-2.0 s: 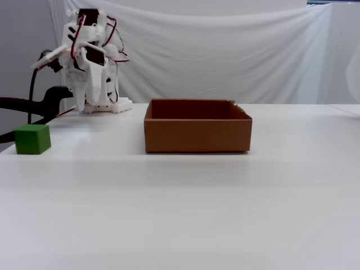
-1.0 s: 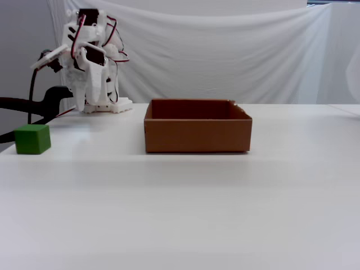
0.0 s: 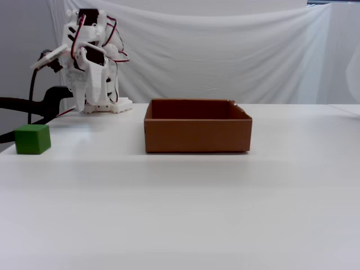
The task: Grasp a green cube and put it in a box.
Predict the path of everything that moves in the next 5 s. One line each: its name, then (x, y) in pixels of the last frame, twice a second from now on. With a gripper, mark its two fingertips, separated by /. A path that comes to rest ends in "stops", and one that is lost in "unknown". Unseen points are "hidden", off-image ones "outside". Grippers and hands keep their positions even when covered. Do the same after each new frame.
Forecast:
green cube: (33, 139) (33, 139) (33, 139) (33, 139) (33, 139) (33, 139) (33, 139) (33, 139) (34, 140) (37, 138) (49, 131)
white robot gripper: (80, 111)/(93, 105) (79, 113)/(91, 109) (77, 116)/(88, 114) (65, 110)/(77, 108) (46, 115)/(67, 113) (37, 125)/(65, 124) (28, 125)/(58, 125) (17, 127)/(49, 130) (21, 134)/(54, 139) (25, 134)/(52, 140) (37, 127)/(65, 133)

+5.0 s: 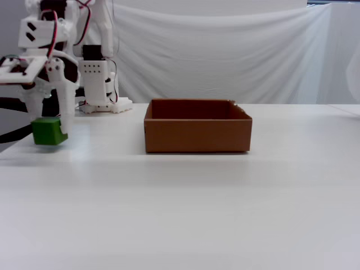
green cube: (49, 131) (121, 114) (182, 106) (190, 115) (192, 121) stops
white robot gripper: (37, 127)/(65, 133) (108, 113)/(135, 114) (169, 108)/(195, 105) (176, 117)/(203, 114) (167, 118)/(193, 116) (115, 101)/(139, 97) (74, 90)/(95, 84) (76, 100)/(93, 94) (77, 109)/(91, 103) stops

